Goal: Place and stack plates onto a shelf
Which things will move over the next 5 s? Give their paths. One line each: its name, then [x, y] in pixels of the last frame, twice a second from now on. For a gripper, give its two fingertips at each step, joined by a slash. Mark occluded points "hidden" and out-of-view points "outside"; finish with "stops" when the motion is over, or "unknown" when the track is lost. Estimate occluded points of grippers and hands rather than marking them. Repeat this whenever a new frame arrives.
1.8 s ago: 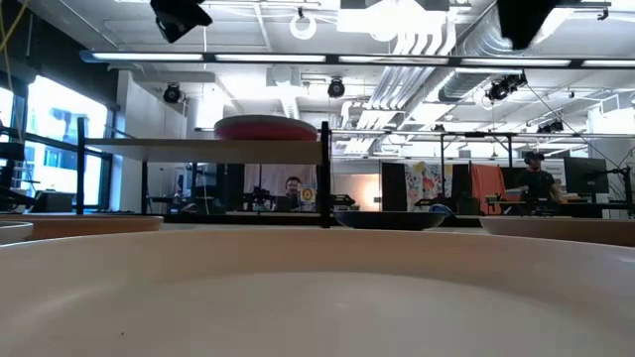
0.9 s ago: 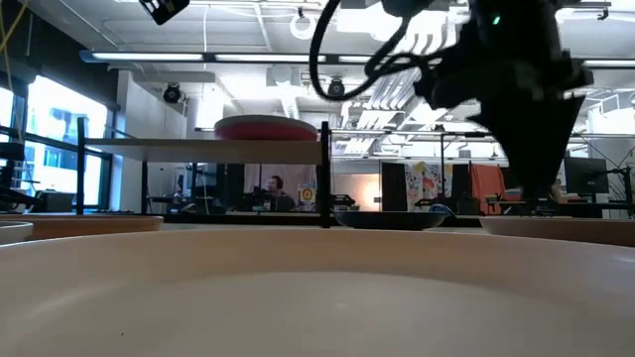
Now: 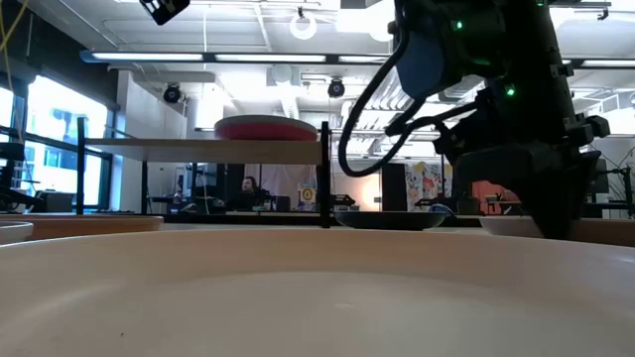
beige plate: [570, 231] [573, 223] [502, 165] [430, 107] [385, 82] [348, 80] [314, 73] [286, 65] [269, 71] [269, 100] [268, 108]
robot's left gripper: outside outside outside outside outside [198, 1]/outside [204, 11]/outside [199, 34]/[201, 17] [200, 33]/[203, 17] [208, 43]/[212, 28] [209, 48]/[213, 32]
robot's right gripper: [561, 247]/[568, 241] [561, 229]/[561, 228] [473, 129]/[473, 129] [386, 68]/[386, 68] [365, 70]/[365, 70] [333, 74]/[333, 74] [311, 71]/[311, 71] [287, 55]/[287, 55] [290, 85]/[290, 85] [294, 106]/[294, 106] [294, 110]/[294, 110]

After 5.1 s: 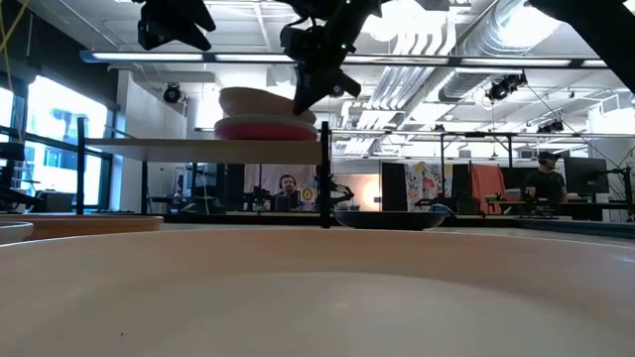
beige plate: [268, 108] [268, 117] [268, 124] stops
robot's left gripper: [209, 48]/[213, 32] [209, 48]/[213, 32] [209, 48]/[213, 32] [209, 48]/[212, 32] [209, 48]/[213, 32] [210, 48]/[213, 32] [211, 49]/[214, 34] [212, 56]/[216, 43] [189, 69]/[195, 54] [186, 99]/[192, 86] [161, 97]/[161, 79]
robot's right gripper: [294, 112]/[294, 112] [296, 122]/[296, 122] [297, 123]/[293, 121] [294, 121]/[292, 120] [293, 118]/[292, 118] [294, 119]/[294, 119] [294, 112]/[294, 112] [301, 86]/[301, 86] [364, 59]/[364, 59] [398, 43]/[398, 44] [407, 24]/[407, 24]

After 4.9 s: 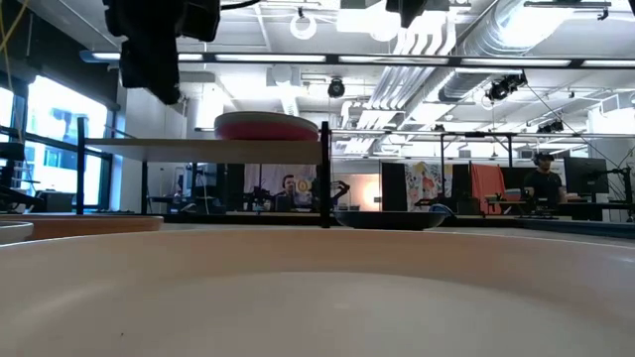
dark blue plate: [389, 220] [389, 220] [389, 220] [389, 220] [389, 220] [389, 220] [389, 220] [389, 220] [389, 220] [391, 218] [397, 194]
robot's left gripper: [172, 101]/[174, 85] [101, 91]/[93, 72] [116, 87]/[114, 73] [122, 80]/[126, 69] [124, 82]/[128, 72] stops
robot's right gripper: [406, 26]/[406, 26] [397, 44]/[397, 44] [379, 89]/[377, 92] [380, 118]/[378, 123] [433, 172]/[430, 177] [436, 173]/[431, 177] [409, 185]/[406, 186] [409, 197]/[405, 196] [407, 214]/[403, 212] [411, 229]/[409, 227] [403, 196]/[403, 196]

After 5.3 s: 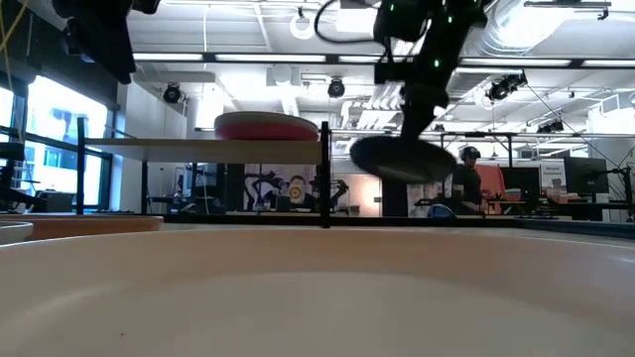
dark blue plate: [403, 160] [347, 84] [313, 61] [293, 73] [273, 85] [263, 96] [265, 106] [266, 113] [264, 119] stops
robot's left gripper: [129, 83]/[133, 73] [131, 83]/[135, 74] [132, 82]/[137, 73] [132, 82]/[137, 73] [132, 82]/[137, 73] [132, 82]/[137, 73] [132, 82]/[137, 73] [132, 82]/[137, 73] [130, 83]/[137, 73] [116, 100]/[125, 91] [133, 149]/[145, 146]
robot's right gripper: [400, 150]/[400, 150] [348, 64]/[348, 64] [306, 46]/[306, 46] [280, 60]/[280, 60] [278, 88]/[278, 88] [282, 92]/[281, 91] [290, 98]/[289, 95] [296, 103]/[294, 101] [306, 97]/[304, 94] [347, 111]/[347, 111] [348, 111]/[348, 112]

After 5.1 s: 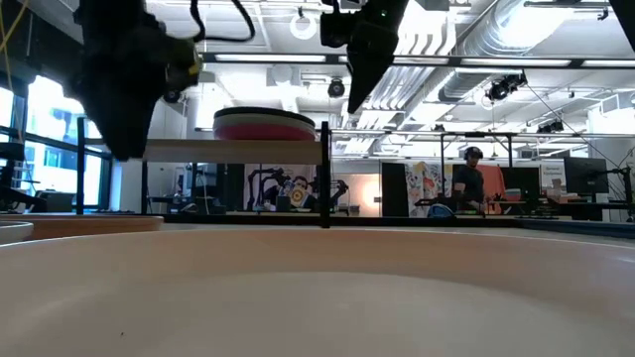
orange plate: [69, 227] [69, 227] [71, 227] [73, 227] [72, 216] [73, 172] [86, 121] [115, 98] [141, 95] [153, 101] [158, 113]
robot's left gripper: [125, 161]/[136, 159] [112, 193]/[123, 194] [108, 220]/[120, 224] [101, 241]/[109, 246] [106, 228]/[106, 228] [93, 157]/[93, 157] [83, 86]/[83, 86] [105, 73]/[105, 73] [120, 89]/[119, 89] [144, 98]/[144, 98] [152, 109]/[152, 109]
robot's right gripper: [350, 111]/[350, 112] [352, 112]/[353, 113] [352, 110]/[354, 112] [354, 104]/[355, 107] [362, 106]/[362, 108] [383, 110]/[383, 112] [383, 110]/[383, 112] [382, 110]/[381, 112] [376, 109]/[376, 111] [371, 110]/[371, 111] [371, 110]/[371, 111]

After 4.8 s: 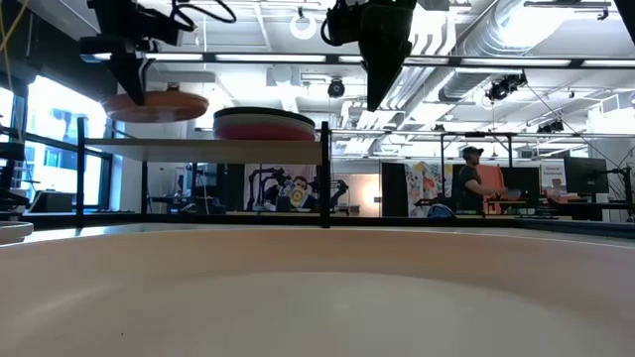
orange plate: [155, 106] [163, 124] [169, 134] [167, 136] stops
robot's left gripper: [142, 104]/[142, 104] [153, 122]/[153, 122] [158, 134]/[158, 134] [158, 135]/[157, 135] [157, 135]/[155, 137] [150, 134]/[148, 137] [148, 127]/[149, 129] [143, 103]/[146, 100] [135, 72]/[132, 59] [123, 47]/[112, 30] [110, 22]/outside
robot's right gripper: [371, 110]/[371, 111] [371, 110]/[371, 111] [372, 110]/[372, 112] [372, 110]/[372, 112] [372, 110]/[372, 112] [374, 110]/[374, 112] [383, 108]/[382, 109] [399, 93]/[400, 96] [452, 48]/[451, 54] outside/[579, 11] outside

